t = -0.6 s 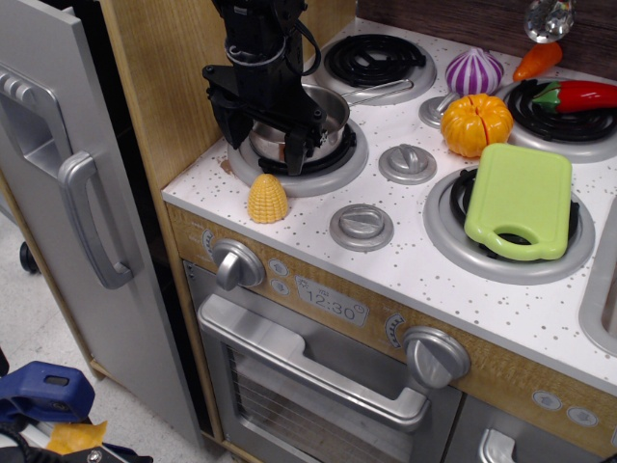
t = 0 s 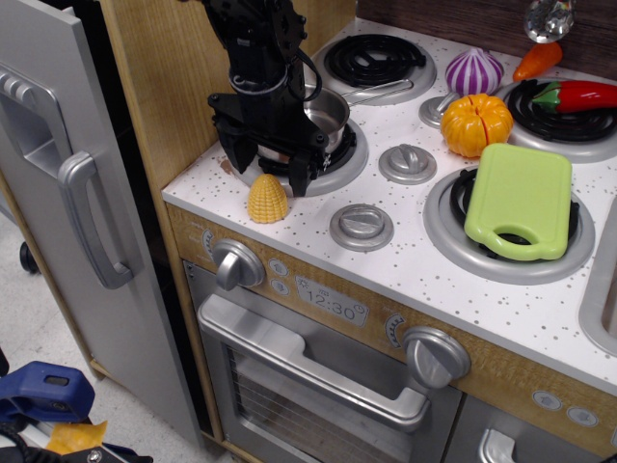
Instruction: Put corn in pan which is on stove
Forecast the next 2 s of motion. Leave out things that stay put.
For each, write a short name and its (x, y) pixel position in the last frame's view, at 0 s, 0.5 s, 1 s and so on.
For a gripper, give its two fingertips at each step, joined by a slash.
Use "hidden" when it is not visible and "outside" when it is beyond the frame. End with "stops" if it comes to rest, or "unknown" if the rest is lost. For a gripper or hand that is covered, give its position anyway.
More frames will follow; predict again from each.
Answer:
yellow toy corn: (267, 200) (267, 200) (262, 197) (267, 160) (283, 102)
black robot gripper: (241, 173)/(299, 196) (234, 196)/(287, 213) (238, 202)/(279, 215) (245, 165)/(284, 179) (264, 108)/(301, 124)

